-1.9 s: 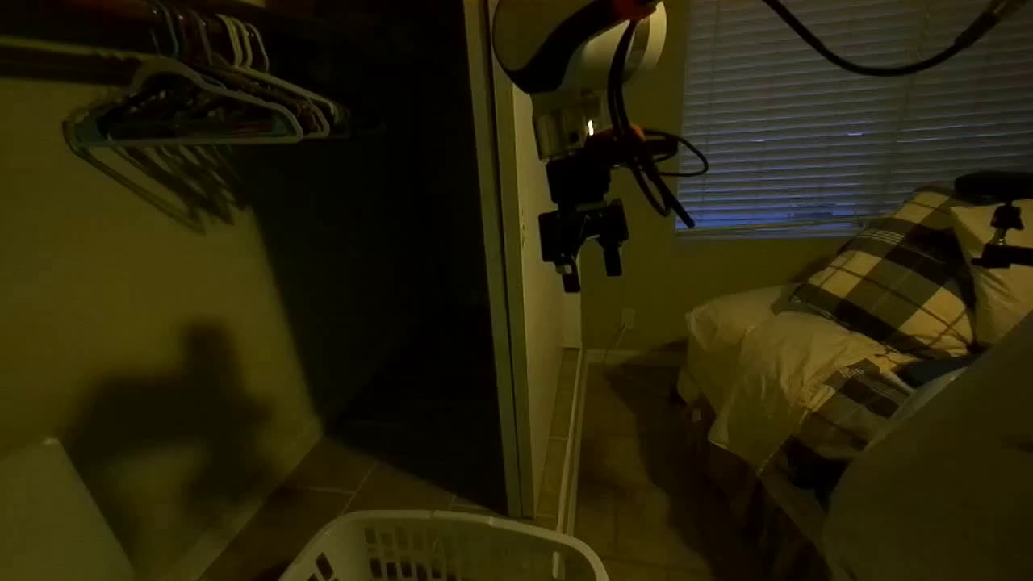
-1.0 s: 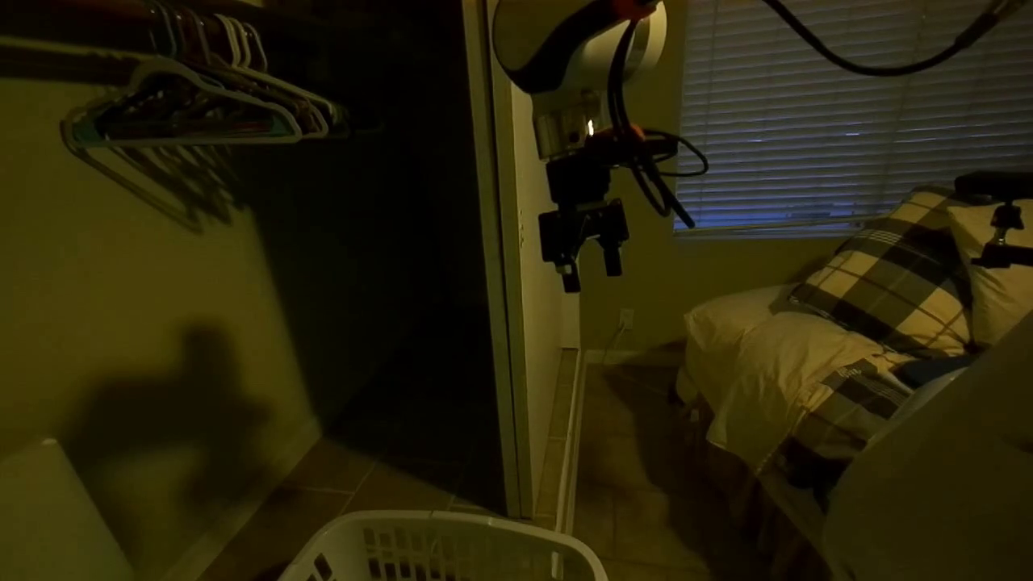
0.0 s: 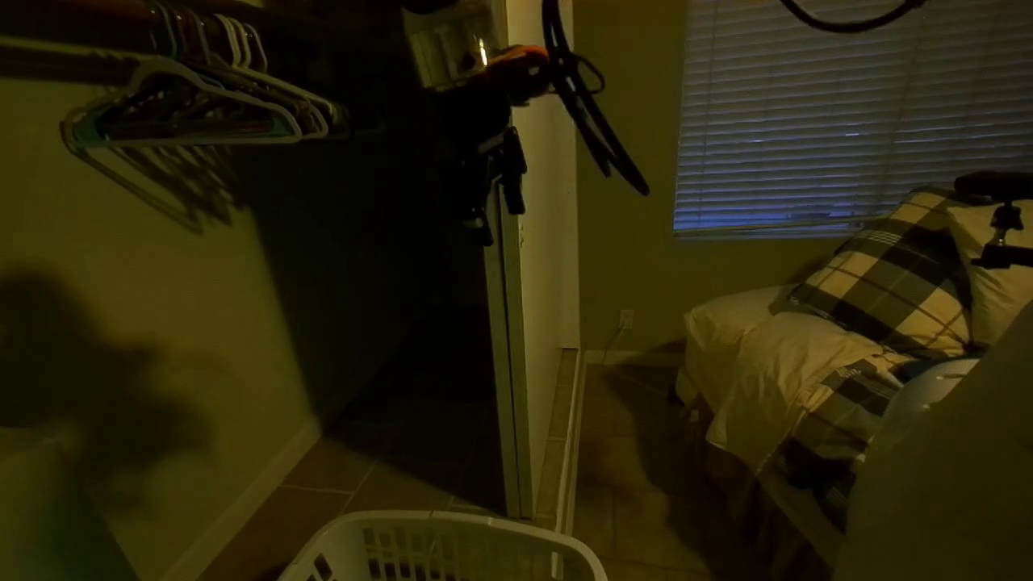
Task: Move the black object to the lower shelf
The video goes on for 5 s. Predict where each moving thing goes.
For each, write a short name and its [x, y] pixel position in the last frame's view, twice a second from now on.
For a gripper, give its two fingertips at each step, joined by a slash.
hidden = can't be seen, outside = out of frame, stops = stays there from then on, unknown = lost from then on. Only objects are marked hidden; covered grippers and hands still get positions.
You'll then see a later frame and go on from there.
gripper: [518, 213]/[488, 243] [432, 168]/[408, 205] [424, 163]/[400, 200] [404, 155]/[380, 193] [258, 105]/[227, 148] [128, 98]/[73, 131] [22, 113]/outside [18, 115]/outside outside outside outside

